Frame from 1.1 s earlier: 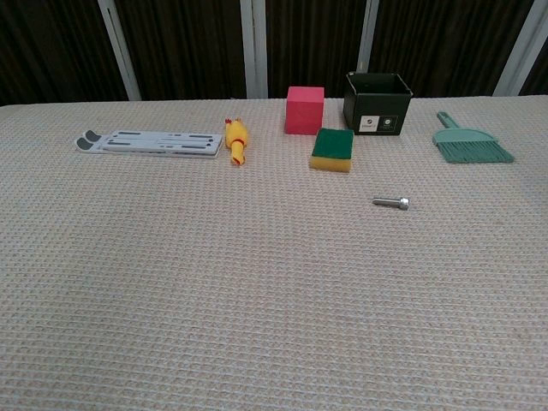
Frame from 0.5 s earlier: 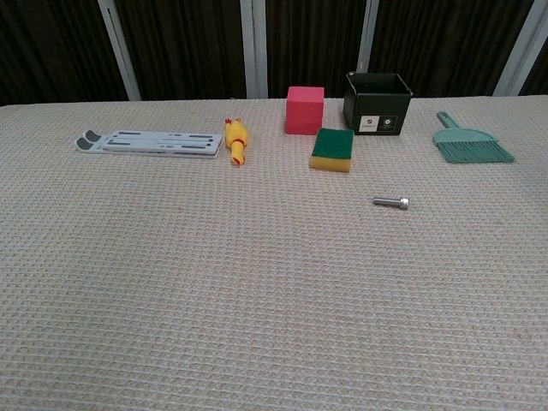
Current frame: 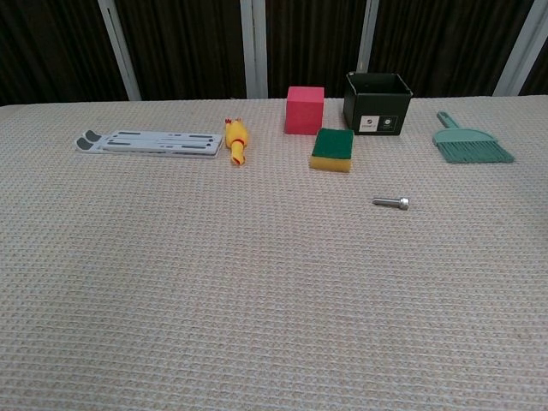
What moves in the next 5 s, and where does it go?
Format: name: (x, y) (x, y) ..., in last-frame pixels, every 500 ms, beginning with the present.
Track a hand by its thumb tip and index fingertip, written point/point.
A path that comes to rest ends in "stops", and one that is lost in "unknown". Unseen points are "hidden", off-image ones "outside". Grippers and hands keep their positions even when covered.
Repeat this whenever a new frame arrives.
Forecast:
silver metal bolt: (392, 203) (392, 203) (392, 203) (392, 203) (392, 203) (392, 203) (392, 203) (392, 203) (389, 201) (383, 195) (384, 186)
right robot hand: outside outside (431, 159)/(426, 131) (377, 182)/(379, 156) (382, 193)/(383, 173) (380, 205)/(381, 188) (383, 210)/(384, 195) (381, 211)/(382, 196) (377, 207)/(378, 193) (375, 197)/(376, 185) (385, 183)/(387, 174)

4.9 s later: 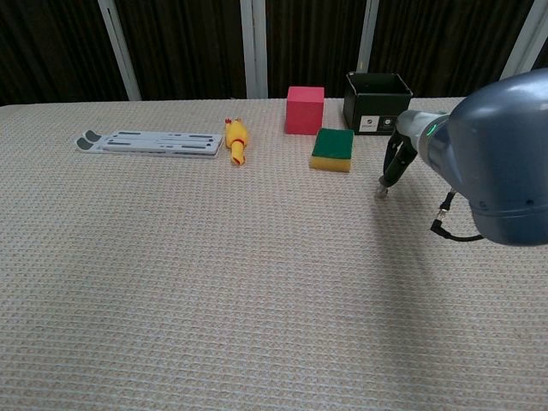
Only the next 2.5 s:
right robot hand: (384, 182)/(385, 174) (391, 183)/(394, 174) (390, 187)/(391, 178) (392, 192)/(391, 178) (394, 199)/(387, 167) (457, 138)/(446, 58)

